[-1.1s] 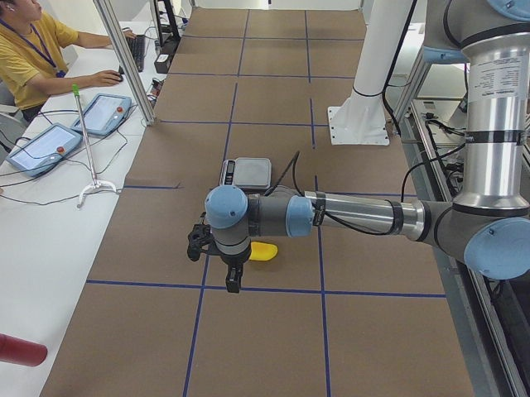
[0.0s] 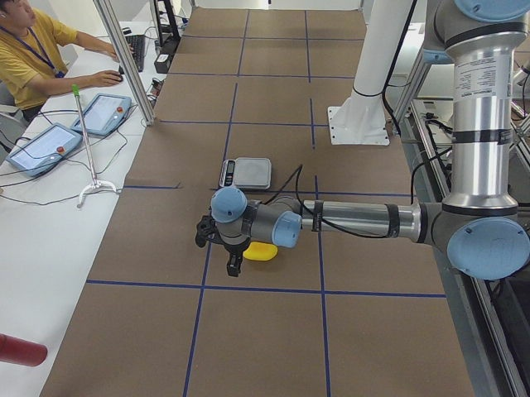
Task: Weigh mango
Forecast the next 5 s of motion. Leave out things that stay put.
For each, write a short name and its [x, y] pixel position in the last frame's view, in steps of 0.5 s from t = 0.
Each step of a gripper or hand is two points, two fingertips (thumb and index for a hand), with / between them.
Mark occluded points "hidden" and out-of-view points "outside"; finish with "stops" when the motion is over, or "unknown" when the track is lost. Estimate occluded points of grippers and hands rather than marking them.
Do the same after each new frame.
yellow mango: [260, 251] [260, 251] [260, 251] [256, 234] [247, 201] [239, 169] [243, 166] stops
black robot gripper: [233, 276]/[235, 270] [241, 272]/[243, 264] [249, 268]/[251, 258] [250, 248]/[251, 238] [242, 212]/[243, 203] [235, 177]/[236, 169] [241, 174]/[242, 166] [236, 171]/[237, 165] [222, 184]/[224, 179] [205, 239]/[209, 234] [196, 277]/[201, 272]
human hand on the left: [113, 55]/[118, 58] [102, 56]/[107, 60] [91, 58]/[96, 63] [76, 49]/[79, 52] [57, 30]/[57, 28] [40, 12]/[37, 6] [47, 13]/[44, 5] [50, 15]/[46, 5] [50, 15]/[45, 6] [51, 11]/[45, 4] [54, 12]/[48, 5]

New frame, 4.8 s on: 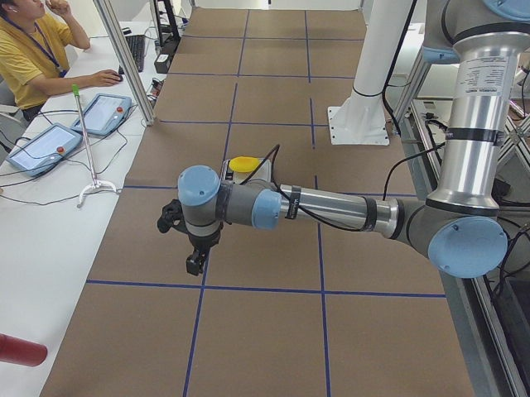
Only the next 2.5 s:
black robot gripper: [193, 275]/[199, 270] [200, 282]/[207, 277] [208, 289]/[214, 284] [213, 294]/[220, 289] [211, 292]/[217, 287] [208, 290]/[214, 285]
human hand on the left: [51, 9]/[46, 3] [58, 17]/[53, 11] [65, 25]/[61, 19] [69, 30]/[66, 24] [65, 26]/[63, 19] [61, 22]/[59, 15]
human hand on the right: [115, 73]/[123, 76] [99, 59]/[105, 59] [83, 46]/[87, 43] [68, 34]/[71, 28] [57, 27]/[62, 23] [46, 21]/[53, 17]

